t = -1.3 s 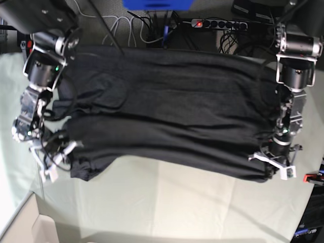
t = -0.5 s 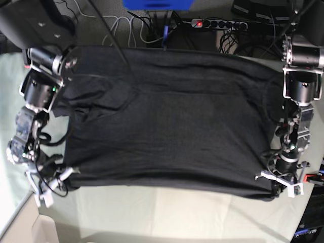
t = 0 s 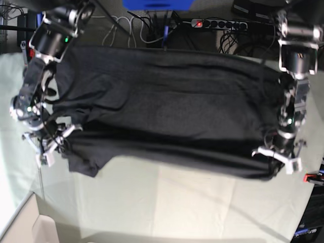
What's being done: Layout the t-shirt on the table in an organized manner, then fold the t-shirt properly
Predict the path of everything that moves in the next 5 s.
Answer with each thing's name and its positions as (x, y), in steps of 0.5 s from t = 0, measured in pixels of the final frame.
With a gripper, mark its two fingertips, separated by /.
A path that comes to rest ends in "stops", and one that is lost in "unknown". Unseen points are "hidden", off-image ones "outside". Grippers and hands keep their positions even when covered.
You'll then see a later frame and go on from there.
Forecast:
black t-shirt: (169, 109) (169, 103) (170, 96) (171, 91) (171, 91) (171, 91) (171, 91) (172, 91) (173, 90) stops
robot's left gripper: (274, 172)/(273, 172) (279, 140)/(277, 140) (277, 114)/(275, 114) (288, 118)/(286, 119) (286, 105)/(278, 108) (288, 104)/(275, 108) stops
robot's right gripper: (65, 150)/(64, 150) (69, 118)/(68, 119) (71, 97)/(70, 98) (71, 94)/(70, 94) (77, 87)/(76, 87) (73, 84)/(66, 86) (67, 112)/(50, 116) (94, 122)/(79, 127) (89, 122)/(87, 123) (79, 120)/(77, 121) (82, 98)/(81, 99)

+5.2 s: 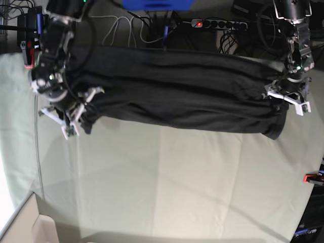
robot's left gripper: (288, 103)/(273, 108) (288, 102)/(274, 107) (289, 102)/(274, 108) (288, 102)/(274, 108) (289, 102)/(272, 108) (294, 105)/(270, 114) (294, 106)/(270, 115) (305, 106)/(282, 116) (290, 105)/(265, 113) (287, 105)/(274, 110) (283, 110)/(280, 111)
robot's right gripper: (84, 117)/(83, 118) (85, 125)/(82, 126) (78, 116)/(75, 117) (74, 106)/(73, 106) (79, 86)/(78, 86) (64, 88)/(51, 88) (70, 72)/(56, 73) (54, 66)/(41, 65) stops

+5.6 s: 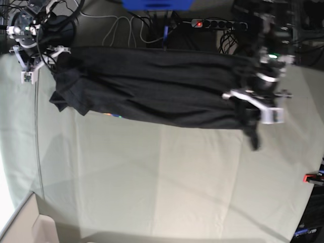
black t-shirt: (156, 87) (145, 86) (139, 86) stops
robot's left gripper: (251, 123)/(247, 123) (182, 108)/(178, 106) (155, 103)/(151, 101) (154, 109)/(139, 100) (180, 112)/(169, 107) (139, 78)/(133, 71) (194, 116)/(185, 111) (234, 126)/(225, 122) stops
robot's right gripper: (54, 66)/(41, 65) (54, 69)/(41, 68) (54, 70)/(41, 68) (54, 70)/(41, 69) (54, 71)/(41, 69) (53, 73)/(41, 72) (32, 74)/(17, 69) (43, 87)/(21, 84) (63, 87)/(40, 87) (82, 88)/(61, 86) (71, 85)/(51, 82)

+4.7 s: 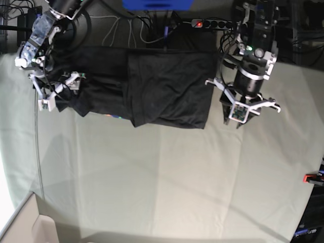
black t-shirt: (138, 86) (138, 86) (138, 86) (138, 86) (145, 86) (158, 88) (175, 88) (175, 88) (175, 88) (178, 88) (179, 88)
robot's left gripper: (236, 125)/(227, 122) (236, 126)/(227, 122) (250, 127)/(241, 125) (263, 128)/(254, 126) (263, 117)/(254, 114) (282, 111)/(273, 109) (296, 106)/(287, 105) stops
robot's right gripper: (79, 87)/(58, 86) (74, 84)/(54, 81) (79, 84)/(59, 80) (76, 84)/(72, 83) (77, 89)/(74, 89) (128, 104)/(124, 106) (188, 93)/(186, 97) (187, 98)/(185, 102) (192, 99)/(189, 103) (181, 102)/(167, 117) (145, 110)/(139, 114)

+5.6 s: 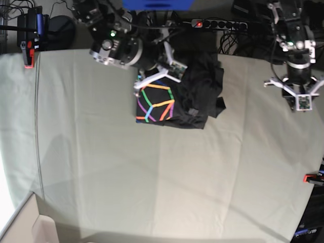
black t-shirt: (179, 88) (179, 88) (179, 88) (179, 88) (180, 88) (181, 88) (181, 88) (180, 88) (180, 89) (163, 103) (141, 113)
robot's left gripper: (303, 109)/(294, 109) (275, 103)/(252, 110) (218, 96)/(194, 98) (210, 118)/(208, 118) (225, 105)/(211, 106) (228, 89)/(200, 88) (227, 95)/(199, 95) (212, 95)/(186, 95) (200, 95)/(193, 95) (179, 122)/(174, 120) (135, 132)/(132, 126)
robot's right gripper: (179, 69)/(179, 70) (130, 97)/(129, 98) (111, 102)/(110, 103) (110, 98)/(110, 98) (110, 95)/(109, 96) (110, 95)/(109, 96) (110, 96)/(109, 96) (110, 96)/(109, 96) (99, 99)/(98, 100) (53, 109)/(53, 109) (38, 101)/(37, 102)

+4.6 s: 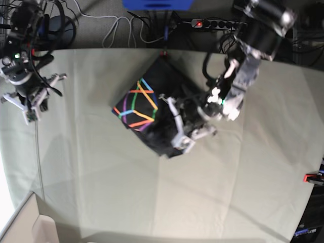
black t-shirt: (160, 106) (137, 114) (141, 119) stops
robot's left gripper: (172, 127)/(167, 124) (131, 135)/(129, 129) (141, 165)/(131, 145) (205, 165)/(189, 152) (221, 155)/(202, 149) (173, 145)/(149, 128) (174, 147)/(147, 128) (174, 151)/(148, 133) (176, 159)/(149, 144) (182, 158)/(155, 143) (205, 179)/(176, 165)
robot's right gripper: (46, 108)/(45, 108) (38, 101)/(37, 101) (38, 97)/(38, 97) (40, 98)/(39, 98) (62, 106)/(61, 106) (60, 103)/(59, 103) (60, 102)/(59, 102) (60, 102)/(59, 102) (57, 104)/(56, 104) stops

